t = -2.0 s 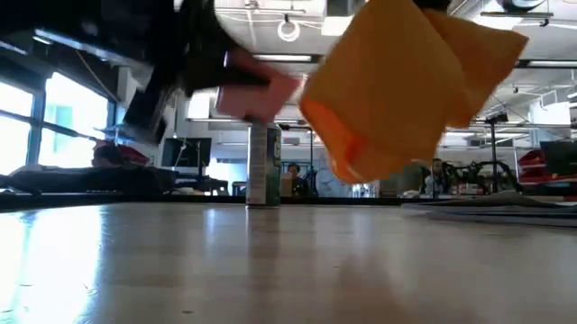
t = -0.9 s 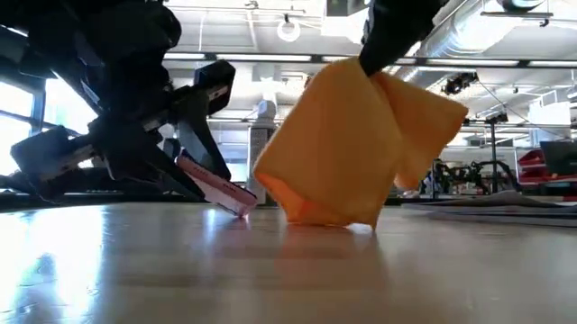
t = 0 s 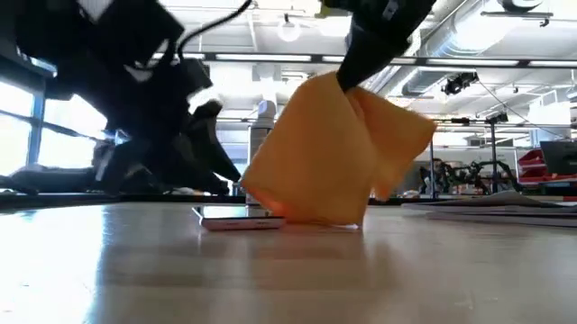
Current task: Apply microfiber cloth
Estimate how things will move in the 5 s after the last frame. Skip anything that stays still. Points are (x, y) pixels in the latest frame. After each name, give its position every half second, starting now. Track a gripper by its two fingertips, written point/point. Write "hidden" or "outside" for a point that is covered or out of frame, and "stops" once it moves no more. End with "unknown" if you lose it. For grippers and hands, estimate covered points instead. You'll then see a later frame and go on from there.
pink smartphone: (238, 217) (238, 217) (239, 217) (246, 217) stops
orange microfiber cloth: (334, 153) (272, 178) (271, 192) (308, 175) (273, 201) (267, 202) (291, 196) (276, 198) (262, 199) (270, 202) (300, 206)
left gripper: (227, 192)/(241, 179) (226, 196)/(235, 191) (234, 204)/(239, 199) (246, 216)/(250, 209) (247, 216)/(252, 210) stops
right gripper: (343, 91)/(339, 85) (249, 135)/(244, 127) (230, 170)/(229, 163) (301, 130)/(297, 122) (228, 188)/(227, 181) (223, 188)/(223, 181) (251, 179)/(251, 172) (235, 196)/(235, 190) (218, 200)/(218, 194) (223, 203)/(223, 196) (250, 211)/(249, 202)

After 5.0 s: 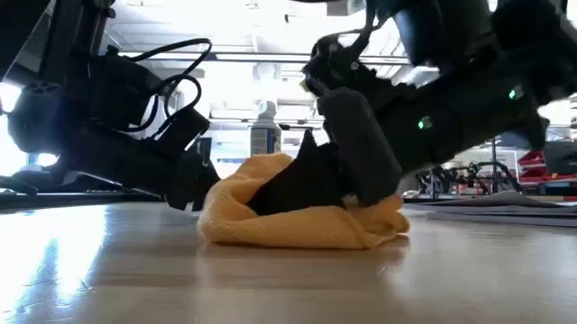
pink smartphone: (251, 218) (254, 217) (254, 217) (232, 220) (224, 220) stops
orange microfiber cloth: (300, 206) (307, 202) (303, 201) (279, 203) (263, 205) (250, 207) (249, 214) (349, 175) (382, 72) (348, 52) (342, 43)
left gripper: (251, 215)/(255, 210) (252, 214)/(256, 209) (254, 214)/(258, 209) (253, 214)/(256, 209) (252, 214)/(256, 209) (252, 214)/(256, 209) (252, 214)/(256, 209) (253, 167)/(254, 163) (206, 81)/(207, 69) (183, 58)/(180, 41) (164, 34)/(160, 18)
right gripper: (250, 211)/(249, 202) (265, 192)/(265, 184) (262, 195)/(262, 188) (235, 196)/(235, 189) (219, 195)/(219, 188) (206, 195)/(207, 187) (206, 211)/(204, 202) (326, 116)/(322, 107) (406, 0)/(400, 0) (369, 1)/(363, 0) (361, 0)/(356, 0)

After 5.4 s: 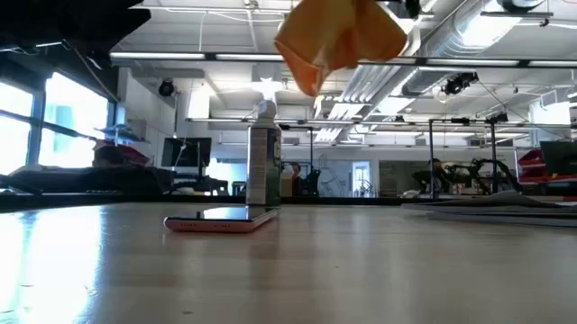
orange microfiber cloth: (338, 36) (352, 92) (317, 130) (279, 146) (304, 172) (310, 182) stops
left gripper: (150, 15)/(144, 0) (134, 3)/(128, 0) (128, 6)/(121, 0) (124, 11)/(117, 0) stops
right gripper: (355, 0)/(351, 0) (355, 60)/(352, 55) (319, 95)/(317, 89) (283, 105)/(281, 100) (326, 136)/(307, 126) (349, 155)/(327, 137) (390, 121)/(377, 94) (442, 72)/(436, 43) (470, 44)/(472, 15) (460, 52)/(472, 20) (449, 59)/(472, 26)

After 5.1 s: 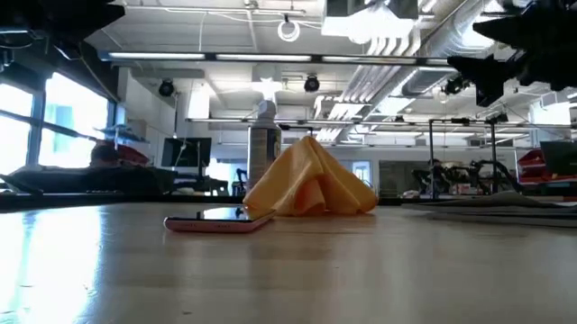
left gripper: (125, 12)/(118, 0) (128, 14)/(121, 0) (144, 24)/(134, 8) (155, 33)/(141, 17) (157, 39)/(140, 24) (160, 48)/(143, 34) (163, 65)/(156, 53) (152, 62)/(145, 50) (146, 58)/(135, 46) (143, 66)/(129, 54) (141, 71)/(125, 59)
right gripper: (447, 60)/(472, 27) (445, 81)/(469, 50) (444, 89)/(468, 59) stops

